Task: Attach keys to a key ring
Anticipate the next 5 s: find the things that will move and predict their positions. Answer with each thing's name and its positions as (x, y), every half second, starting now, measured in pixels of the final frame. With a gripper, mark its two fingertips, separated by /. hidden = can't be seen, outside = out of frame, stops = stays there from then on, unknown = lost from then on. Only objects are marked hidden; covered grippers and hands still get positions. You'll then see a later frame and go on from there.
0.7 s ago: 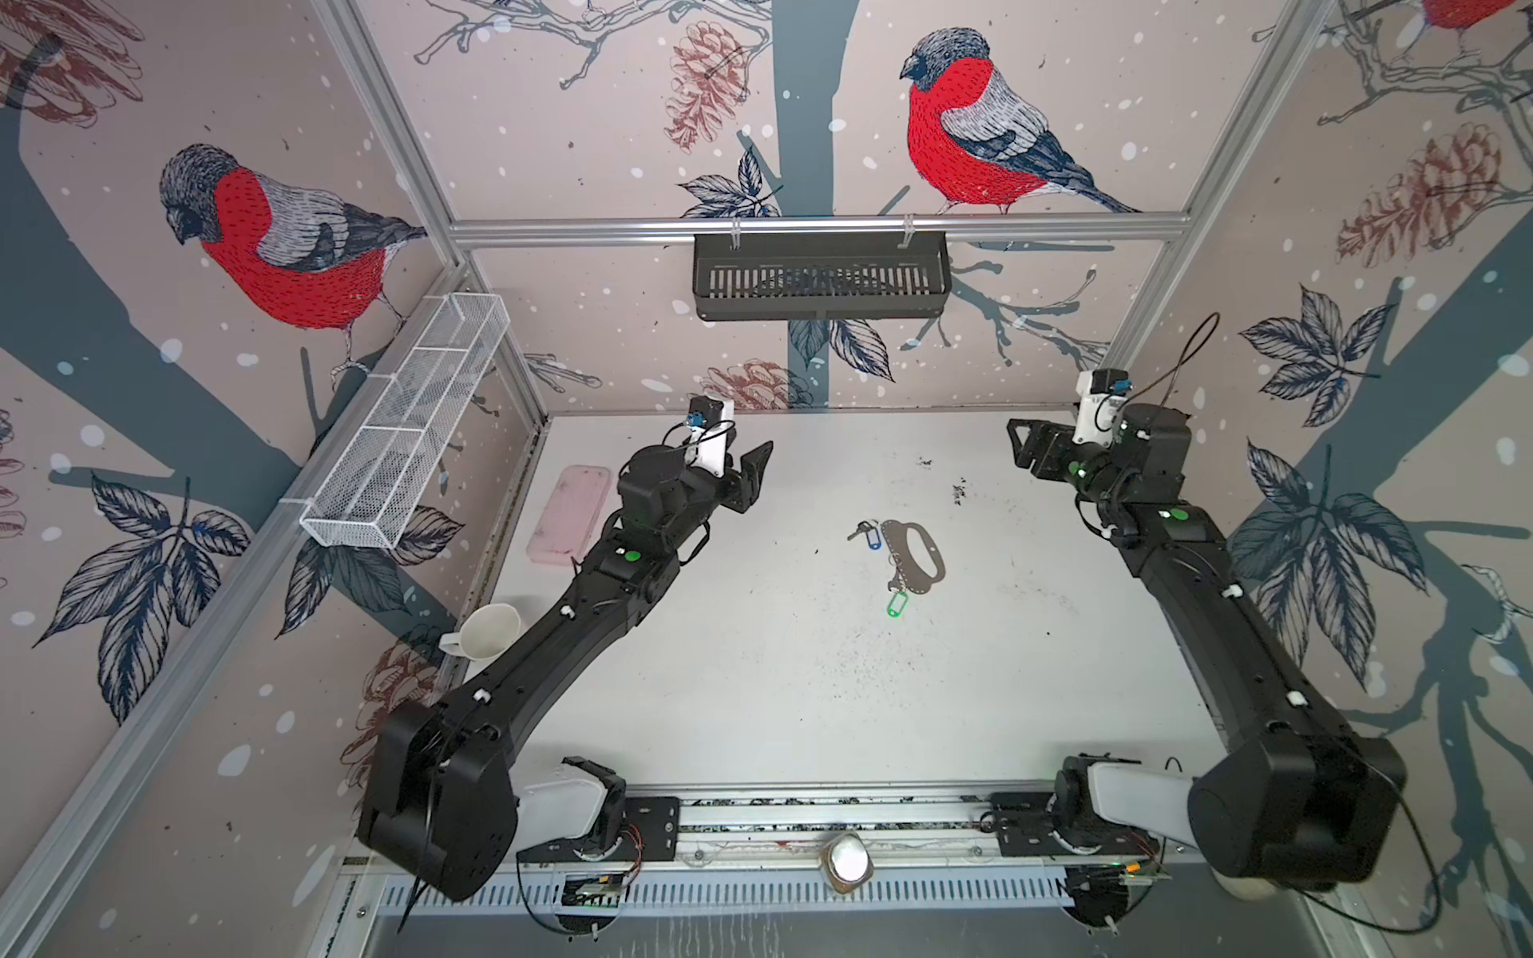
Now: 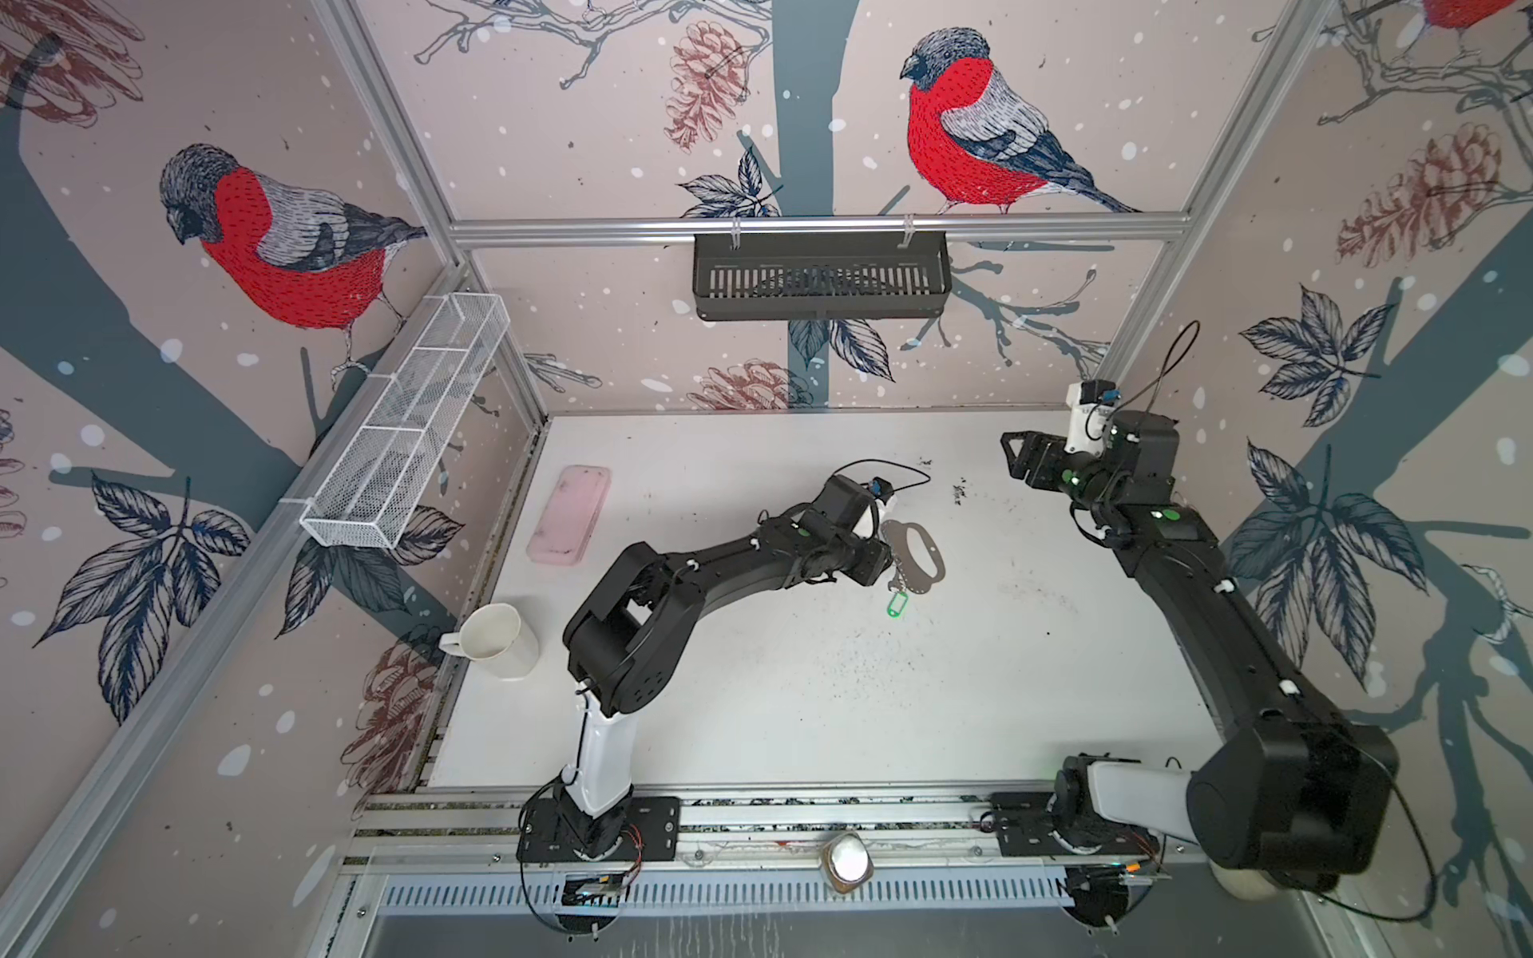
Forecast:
robot's left gripper: (869, 549)/(890, 561) (869, 571)/(890, 585) (873, 568)/(892, 582) (874, 573)/(893, 587) (867, 585)/(886, 598) (879, 564)/(898, 578) (881, 559)/(900, 573) (873, 561)/(892, 575) (839, 543)/(860, 555) (733, 438)/(770, 449) (649, 426)/(714, 435)
robot's right gripper: (1005, 438)/(1045, 445) (1011, 445)/(1052, 452) (1017, 448)/(1057, 456) (1018, 450)/(1058, 458) (1020, 452)/(1060, 460) (1021, 452)/(1061, 460) (1022, 452)/(1062, 461) (1023, 454)/(1064, 462) (1021, 457)/(1061, 465) (1041, 455)/(1082, 467) (1051, 444)/(1103, 463)

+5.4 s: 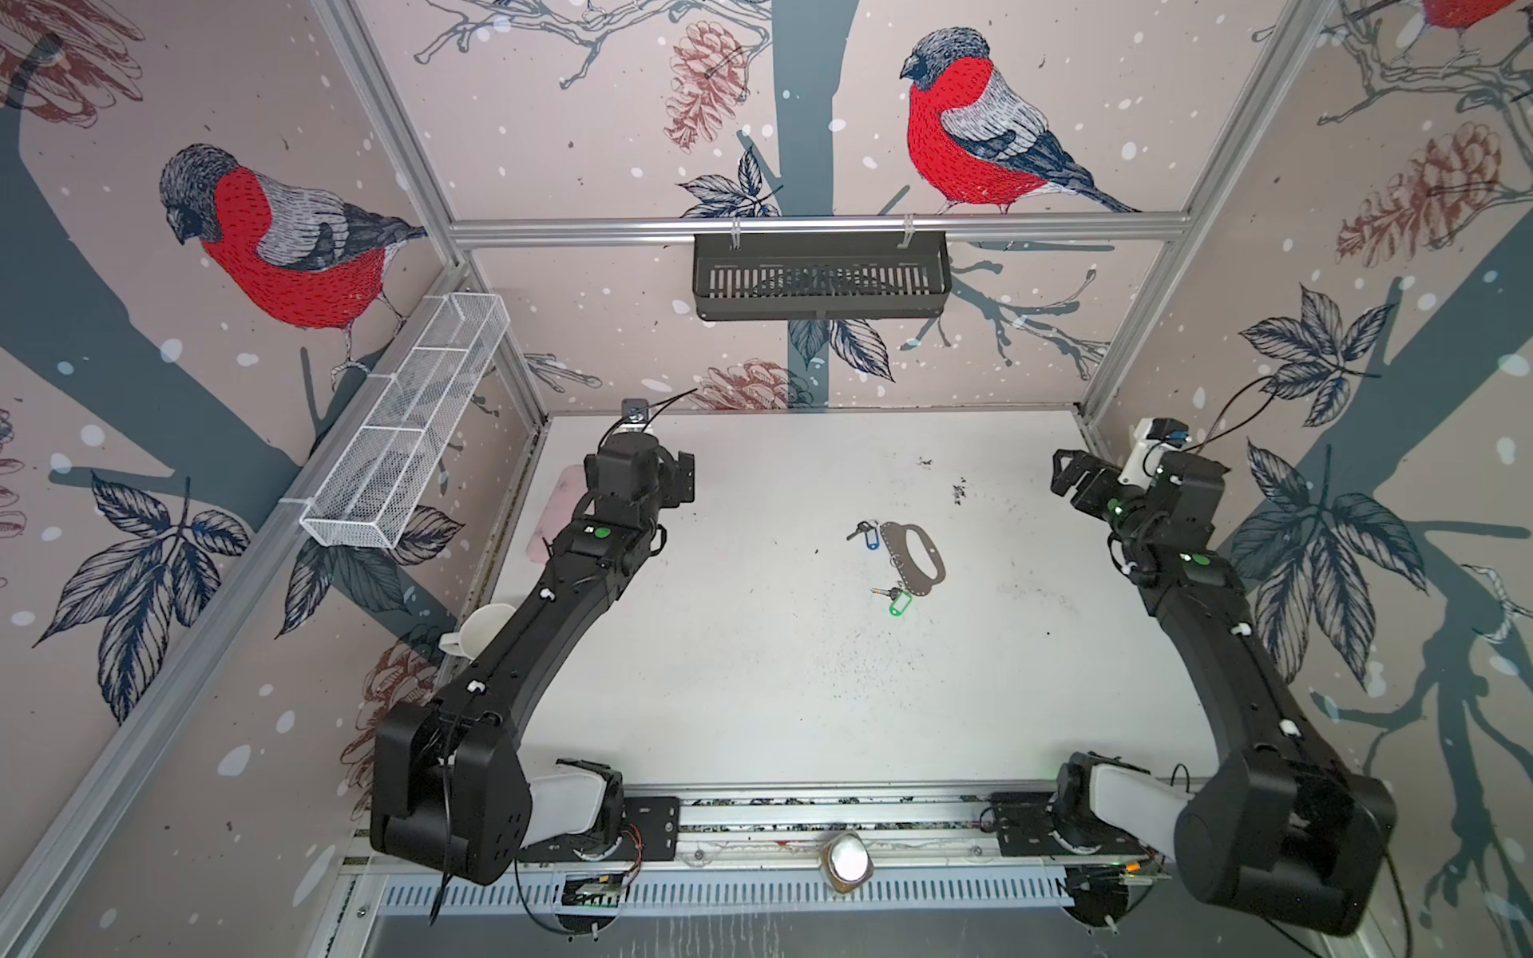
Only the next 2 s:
robot's left gripper: (613, 457)/(677, 457) (567, 557)/(629, 543) (579, 555)/(637, 544) stops
robot's right gripper: (1059, 456)/(1112, 479) (1059, 516)/(1116, 540) (1045, 524)/(1103, 543) (1005, 534)/(1064, 541) (1006, 533)/(1065, 540)

